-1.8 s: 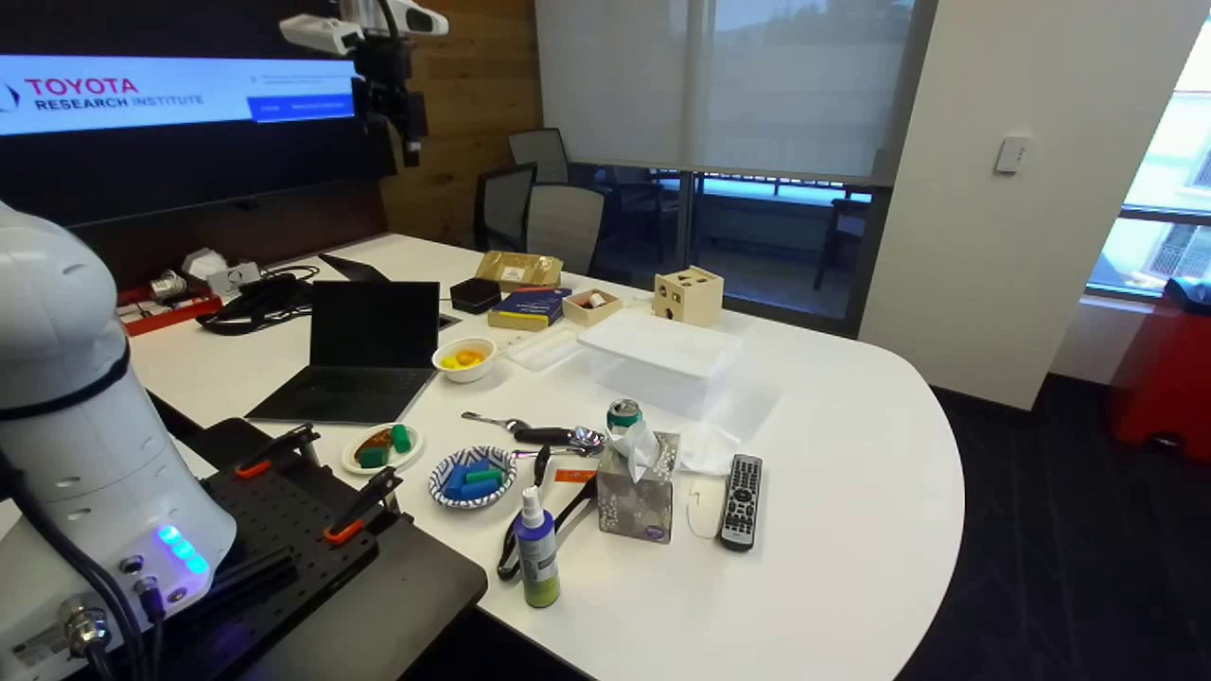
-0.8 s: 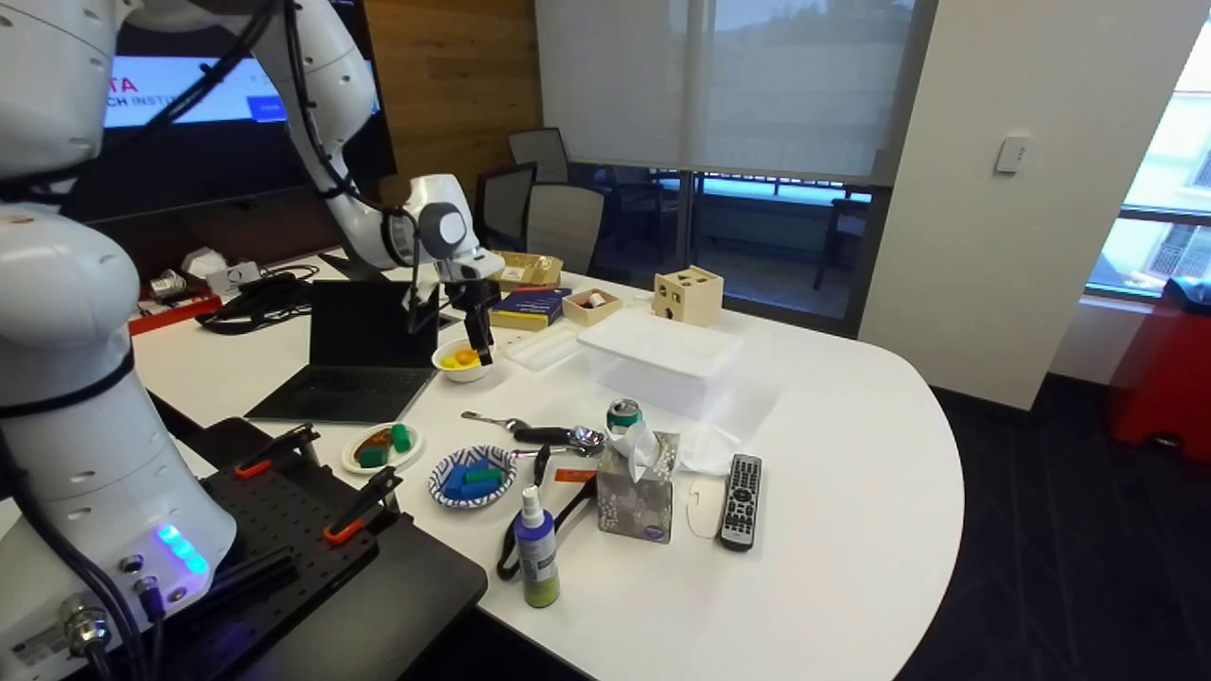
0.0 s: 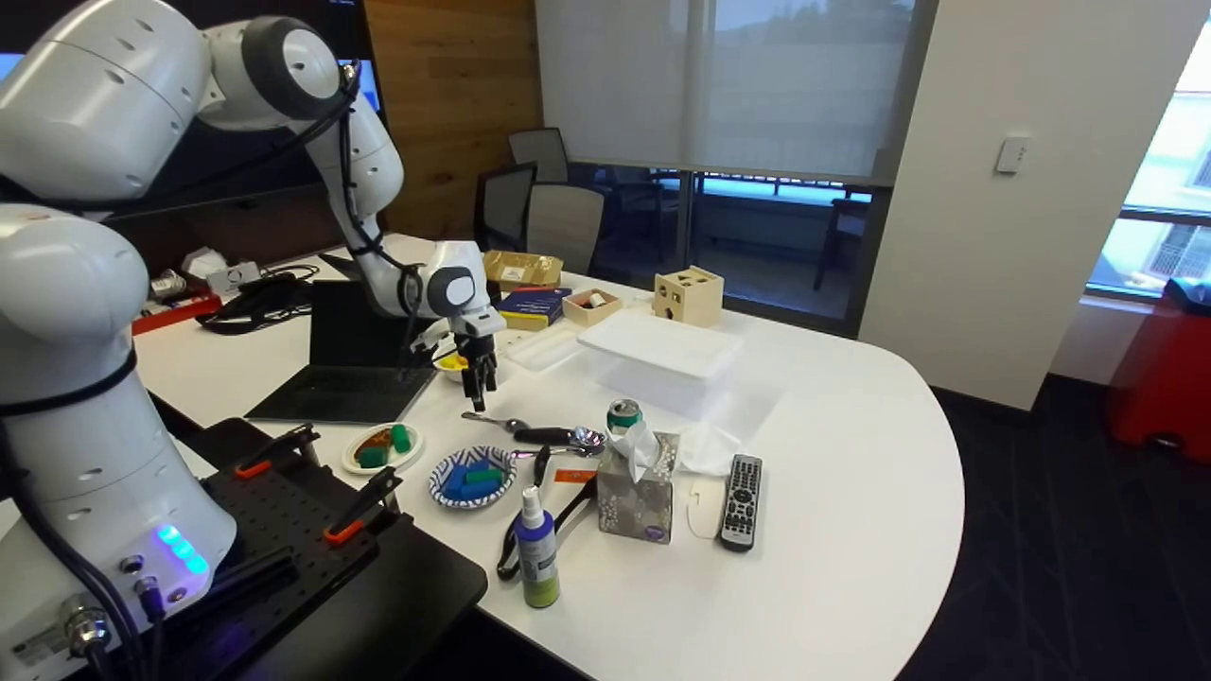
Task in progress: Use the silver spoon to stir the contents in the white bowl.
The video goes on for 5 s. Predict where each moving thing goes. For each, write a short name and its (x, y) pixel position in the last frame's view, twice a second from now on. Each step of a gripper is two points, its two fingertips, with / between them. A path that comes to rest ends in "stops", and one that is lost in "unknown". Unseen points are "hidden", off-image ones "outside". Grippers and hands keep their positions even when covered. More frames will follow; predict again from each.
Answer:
silver spoon: (498, 422) (498, 422) (498, 422) (500, 420) (503, 410) (500, 393) (483, 363) (466, 334) (456, 329) (457, 350) (458, 352)
gripper: (483, 408)/(492, 389) (473, 424)/(487, 404) (472, 427)/(484, 411) (479, 418)/(482, 414) (480, 418)/(482, 415) (486, 383)/(488, 380) (475, 318)/(475, 314) (444, 284)/(444, 279) (430, 327)/(431, 322) (440, 343)/(441, 338) (428, 333)/(430, 328)

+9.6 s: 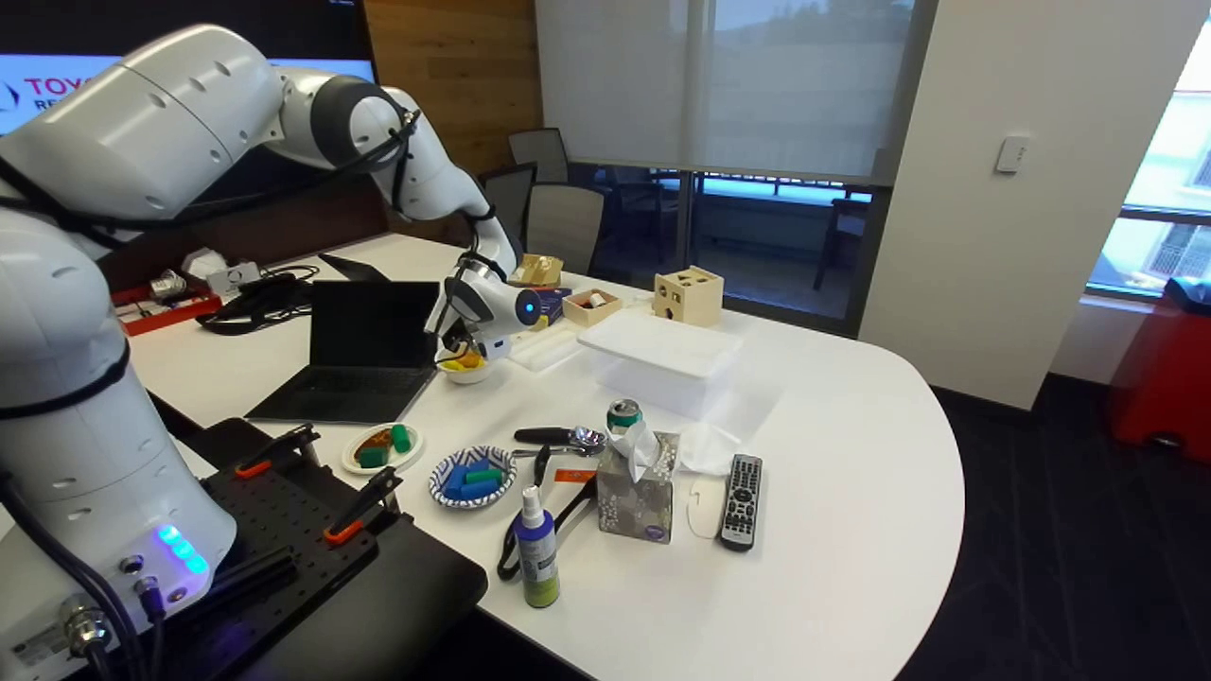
silver spoon: (467, 352) (467, 329) (503, 353) (542, 386) (552, 414) (545, 422) stops
gripper: (443, 334)/(445, 329) (443, 315)/(445, 310) (471, 337)/(472, 332) (517, 386)/(518, 381) (529, 413)/(531, 408) (513, 391)/(518, 371) (474, 362)/(475, 335) (472, 386)/(472, 358) (471, 386)/(471, 373) (472, 378)/(471, 375) (471, 375)/(471, 372)

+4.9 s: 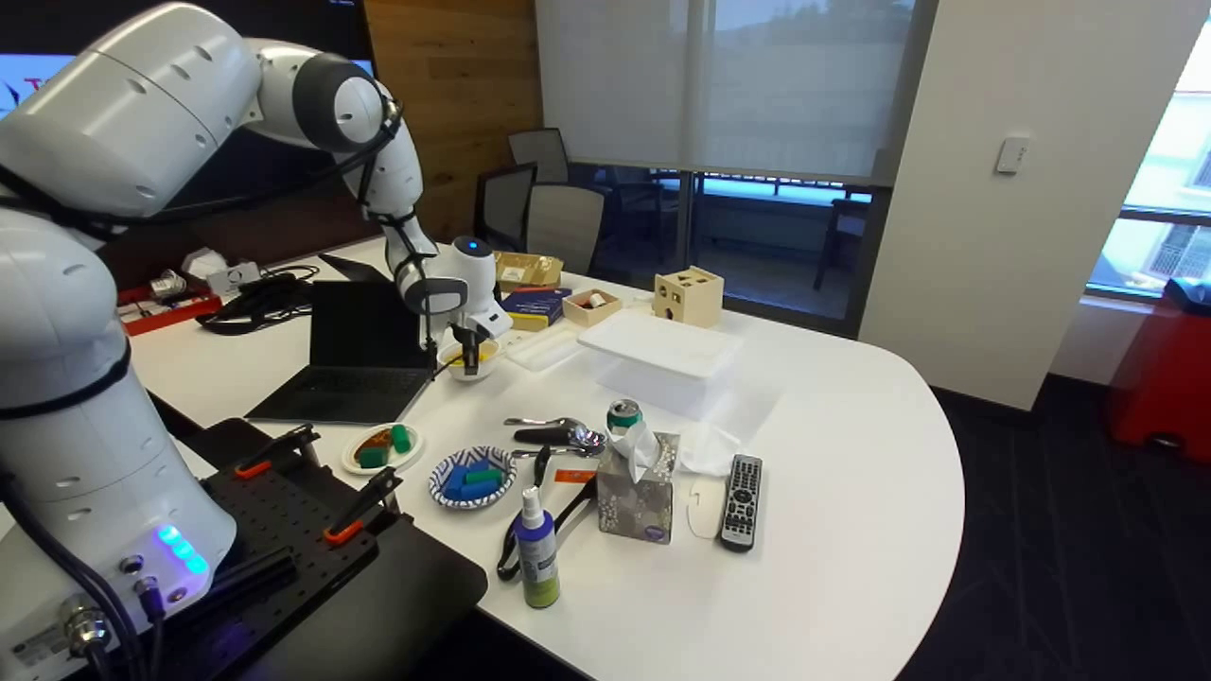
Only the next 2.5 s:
white bowl with yellow contents: (471, 358) (467, 378) (466, 397) (467, 411) stops
gripper: (471, 374)/(471, 371) (465, 391)/(466, 388) (453, 411)/(455, 408) (450, 426)/(452, 423) (441, 439)/(452, 424) (432, 411)/(452, 379)

